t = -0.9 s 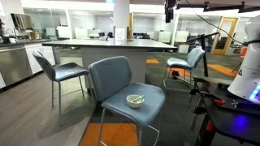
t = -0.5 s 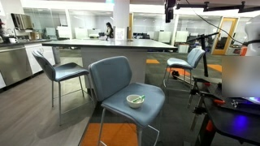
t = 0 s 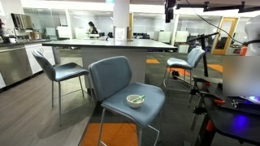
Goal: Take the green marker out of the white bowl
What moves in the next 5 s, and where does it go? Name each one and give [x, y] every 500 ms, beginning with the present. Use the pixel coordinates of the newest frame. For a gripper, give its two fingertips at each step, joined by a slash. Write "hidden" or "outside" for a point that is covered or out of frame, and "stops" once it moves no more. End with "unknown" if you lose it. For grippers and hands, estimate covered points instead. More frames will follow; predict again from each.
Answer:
green marker: [138, 99] [138, 99] [138, 99] [138, 99] [138, 99] [138, 99] [138, 99] [138, 99] [138, 99] [137, 96] [136, 88]
gripper: [167, 22]/[170, 19] [167, 22]/[170, 19] [158, 49]/[159, 50] [157, 74]/[161, 78] [150, 84]/[154, 88] [140, 90]/[143, 96] [135, 93]/[138, 99] [133, 96]/[136, 102] [135, 100]/[137, 104] [134, 99]/[135, 100] [134, 88]/[134, 89]

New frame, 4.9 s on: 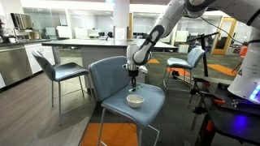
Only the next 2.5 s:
green marker: [136, 88] [138, 84] [137, 84] [135, 85] [134, 91] [131, 96]
gripper: [134, 90]/[134, 91] [136, 85]/[136, 85] [135, 87]/[134, 88] [133, 85]/[132, 86] [133, 84]/[132, 86] [133, 83]/[130, 87]

